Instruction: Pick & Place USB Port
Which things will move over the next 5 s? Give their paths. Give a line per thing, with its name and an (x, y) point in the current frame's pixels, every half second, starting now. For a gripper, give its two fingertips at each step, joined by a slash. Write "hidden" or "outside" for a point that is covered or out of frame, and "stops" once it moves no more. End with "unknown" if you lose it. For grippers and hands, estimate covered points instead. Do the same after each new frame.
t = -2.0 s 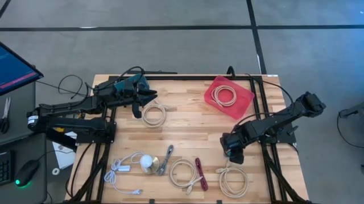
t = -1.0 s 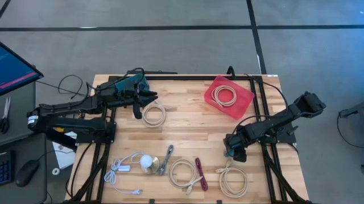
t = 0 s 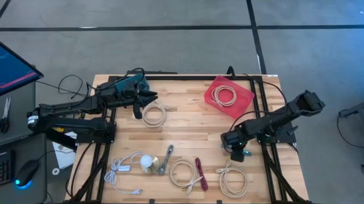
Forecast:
teal USB cable: (237, 150) (213, 135) (195, 107) (189, 98) (182, 97) (172, 96) (171, 95) (170, 96) (164, 97) (148, 94) (133, 92)
robot's left gripper: (157, 93)/(158, 97) (157, 93)/(158, 96) (157, 93)/(157, 96) (167, 92)/(167, 95) (168, 91)/(169, 95) (168, 90)/(168, 94) (168, 90)/(168, 94) (168, 91)/(168, 92) (161, 88)/(161, 89) (137, 80)/(137, 80) (127, 79)/(127, 79)
robot's right gripper: (234, 152)/(234, 152) (210, 136)/(210, 135) (193, 109)/(193, 109) (189, 98)/(189, 98) (179, 100)/(179, 100) (166, 100)/(166, 100) (168, 100)/(168, 99) (168, 100)/(168, 100) (170, 98)/(171, 95) (189, 86)/(191, 83) (209, 80)/(211, 77)

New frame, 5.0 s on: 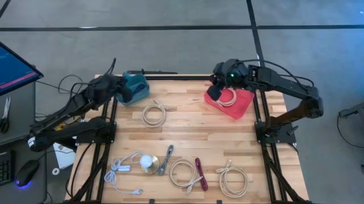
robot's left gripper: (127, 79)/(127, 79) (130, 83)/(130, 83) (133, 86)/(133, 86) (135, 87)/(135, 87) (133, 86)/(136, 88) (142, 85)/(143, 86) (139, 85)/(140, 87) (149, 93)/(150, 95) stops
robot's right gripper: (209, 80)/(211, 77) (220, 89)/(222, 88) (224, 90)/(226, 88) (224, 90)/(226, 88) (224, 90)/(225, 88) (221, 92)/(222, 90) (209, 88)/(210, 86) (205, 104)/(206, 102) (237, 136)/(238, 134) (247, 154)/(249, 152) (251, 173)/(254, 170)

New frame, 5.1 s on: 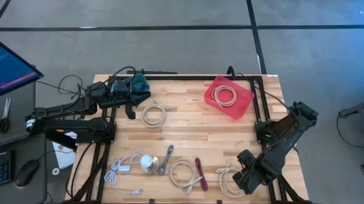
coiled beige USB cable: (233, 181) (233, 181) (234, 182) (235, 183) (235, 173) (233, 150) (231, 124) (230, 102) (232, 99) (234, 100) (235, 102)
robot's right gripper: (249, 173)/(253, 171) (239, 179)/(247, 173) (244, 178)/(249, 175) (247, 179)/(249, 178) (247, 175)/(247, 175) (245, 145)/(245, 145) (240, 114)/(240, 114) (242, 93)/(242, 93) (243, 94)/(243, 94) (246, 95)/(247, 95) (243, 99)/(247, 97)

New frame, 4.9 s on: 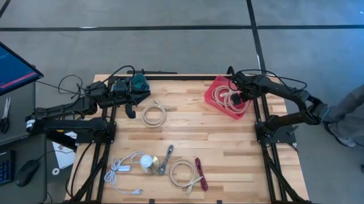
robot's left gripper: (150, 91)/(150, 93) (150, 91)/(150, 93) (150, 92)/(151, 94) (150, 92)/(150, 94) (150, 91)/(150, 93) (151, 97)/(151, 99) (153, 102)/(153, 103) (158, 110)/(158, 112) (161, 120)/(161, 120) (159, 126)/(159, 126) (168, 128)/(168, 128)
robot's right gripper: (244, 98)/(247, 97) (225, 99)/(228, 97) (214, 111)/(216, 109) (193, 108)/(193, 105) (190, 102)/(190, 99) (191, 106)/(191, 102) (192, 103)/(193, 100) (194, 101)/(195, 98) (197, 105)/(198, 101) (201, 95)/(203, 92) (204, 87)/(205, 85)

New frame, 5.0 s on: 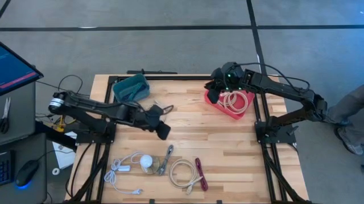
robot's left gripper: (168, 128)/(168, 128) (167, 137)/(167, 137) (176, 144)/(176, 144) (169, 145)/(169, 145) (170, 144)/(170, 144) (170, 144)/(172, 144) (165, 148)/(170, 149) (166, 150)/(173, 151) (167, 148)/(174, 149) (167, 152)/(173, 153) (167, 153)/(170, 154)
robot's right gripper: (204, 87)/(205, 85) (205, 87)/(206, 85) (209, 85)/(210, 83) (213, 81)/(214, 79) (216, 78)/(218, 77) stops

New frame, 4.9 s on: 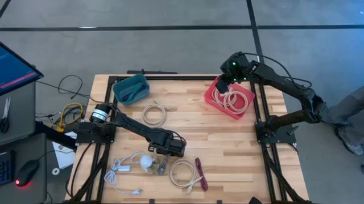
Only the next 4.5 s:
grey USB cable: (166, 160) (169, 161) (166, 137) (146, 105) (134, 89) (131, 89) (132, 92) stops
robot's left gripper: (167, 153)/(172, 154) (172, 153)/(173, 153) (170, 128)/(171, 129) (149, 97)/(149, 97) (131, 72)/(131, 72) (132, 81)/(132, 81) (133, 86)/(134, 86) (133, 85)/(136, 86) (150, 81)/(151, 82) (163, 96)/(164, 97)

